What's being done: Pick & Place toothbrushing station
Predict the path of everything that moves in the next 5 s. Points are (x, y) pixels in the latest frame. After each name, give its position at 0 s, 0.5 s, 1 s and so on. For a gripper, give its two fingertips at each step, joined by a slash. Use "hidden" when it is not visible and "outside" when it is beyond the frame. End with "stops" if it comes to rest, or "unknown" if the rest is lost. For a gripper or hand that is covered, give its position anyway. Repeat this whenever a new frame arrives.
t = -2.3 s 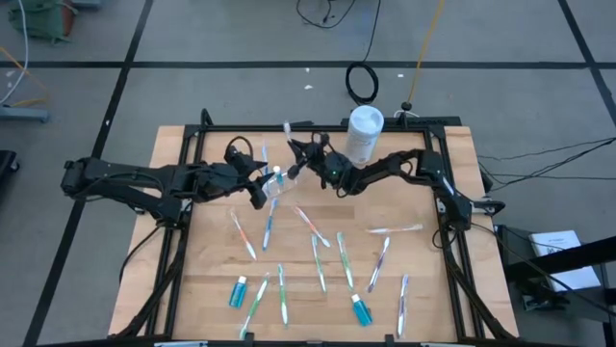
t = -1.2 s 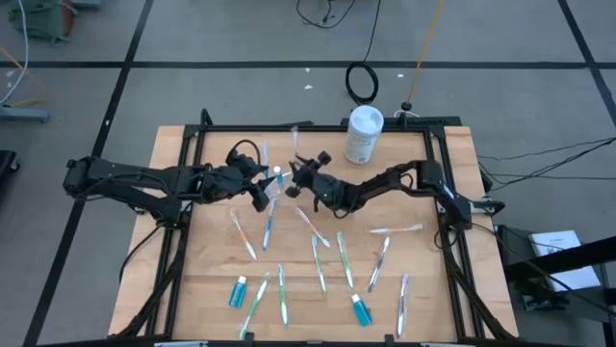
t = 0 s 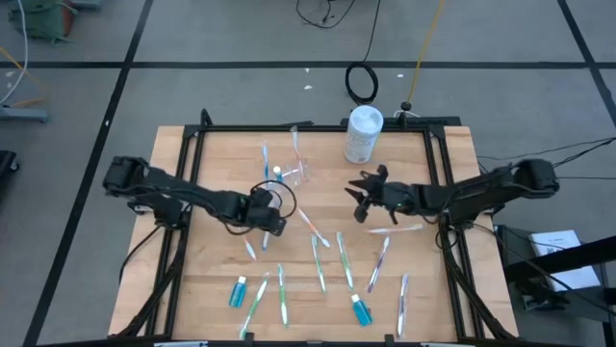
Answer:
blue and white toothbrush: (269, 225) (268, 222) (273, 223) (267, 189) (267, 165) (278, 164) (287, 159) (296, 155) stops
orange and white toothbrush: (312, 227) (312, 227) (321, 236) (326, 242) stops
robot's left gripper: (266, 212)/(275, 217) (267, 215)/(273, 218) (282, 228)/(282, 228) (277, 177)/(277, 177) (265, 150)/(265, 150) (278, 151)/(279, 151) (287, 153)/(287, 154) (303, 145)/(303, 145) (301, 141)/(302, 141) (297, 142)/(297, 143) (297, 154)/(298, 155)

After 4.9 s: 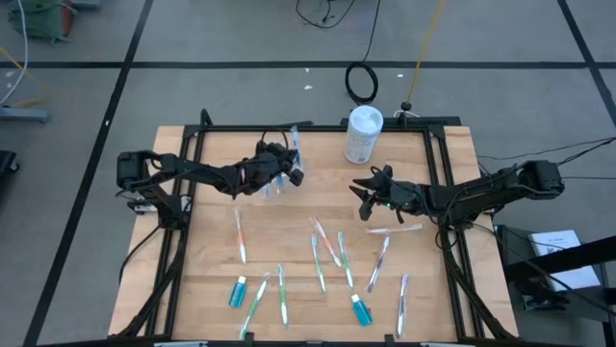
orange and white toothbrush: (241, 235) (241, 235) (241, 235) (241, 235) (241, 235) (241, 234) (253, 225) (267, 213) (262, 162) (266, 152) (264, 162)
robot's left gripper: (296, 151)/(298, 152) (295, 156)/(296, 158) (292, 152)/(298, 160) (273, 182)/(278, 190) (241, 214)/(247, 221) (236, 227)/(244, 231) (243, 220)/(245, 221) (272, 209)/(272, 209) (266, 156)/(267, 156) (266, 150)/(266, 150) (264, 156)/(264, 156)

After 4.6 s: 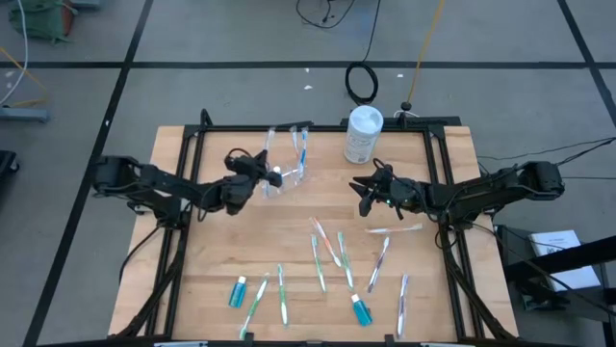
orange and white toothbrush: (267, 153) (264, 164) (262, 170) stops
robot's left gripper: (267, 152)/(267, 152) (261, 158)/(261, 158) (259, 164)/(259, 164) (264, 173)/(266, 174) (265, 174)/(271, 178) (260, 181)/(266, 186) (267, 213)/(268, 219) (263, 231)/(265, 239) (247, 273)/(253, 279) (240, 276)/(247, 282) (233, 273)/(240, 279)

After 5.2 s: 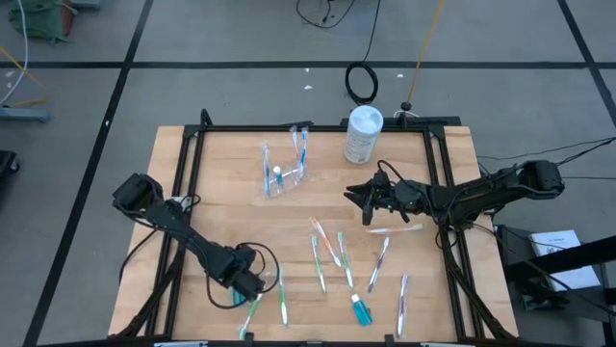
robot's left gripper: (230, 276)/(238, 282) (228, 274)/(236, 279) (238, 273)/(245, 279) (240, 277)/(243, 281) (253, 267)/(256, 270) (252, 265)/(255, 269) (257, 248)/(259, 253) (254, 237)/(256, 241) (245, 230)/(249, 236) (234, 250)/(246, 260) (235, 253)/(244, 262)

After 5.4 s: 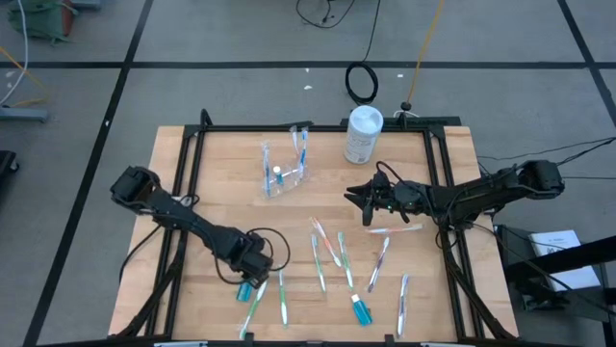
robot's left gripper: (241, 264)/(249, 272) (245, 269)/(252, 276) (246, 269)/(253, 276) (245, 270)/(252, 277) (245, 270)/(252, 276) (246, 270)/(253, 277) (248, 271)/(252, 276) (259, 253)/(262, 257) (273, 179)/(279, 183) (287, 156)/(293, 159) (290, 156)/(295, 158)

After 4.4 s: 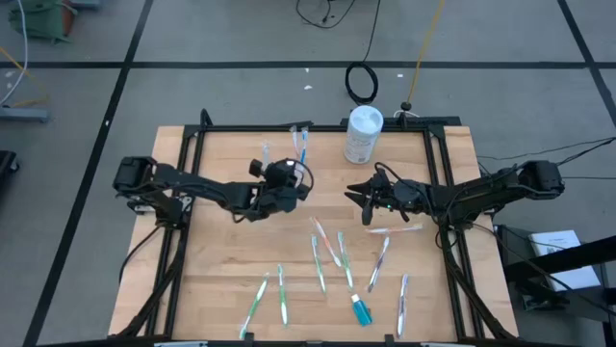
robot's left gripper: (289, 158)/(294, 162) (288, 154)/(294, 156) (292, 156)/(298, 158) (295, 158)/(303, 163) (301, 159)/(310, 166) (300, 154)/(309, 163) (301, 161)/(309, 170) (293, 157)/(301, 165) (279, 156)/(288, 164) (278, 150)/(287, 160) (268, 148)/(276, 159)

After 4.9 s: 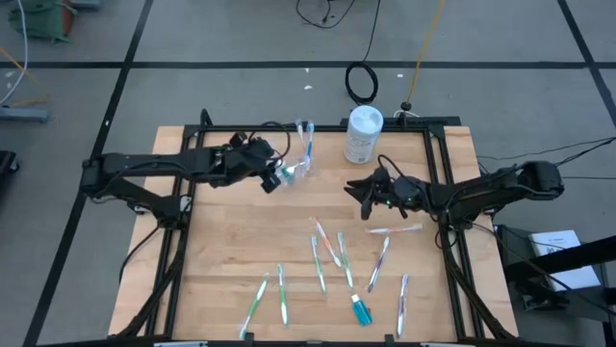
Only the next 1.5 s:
robot's left gripper: (269, 148)/(277, 159) (268, 142)/(276, 153) (266, 144)/(275, 155) (274, 160)/(280, 172)
robot's right gripper: (344, 188)/(346, 184) (325, 209)/(327, 204) (312, 221)/(314, 216) (323, 223)/(325, 217)

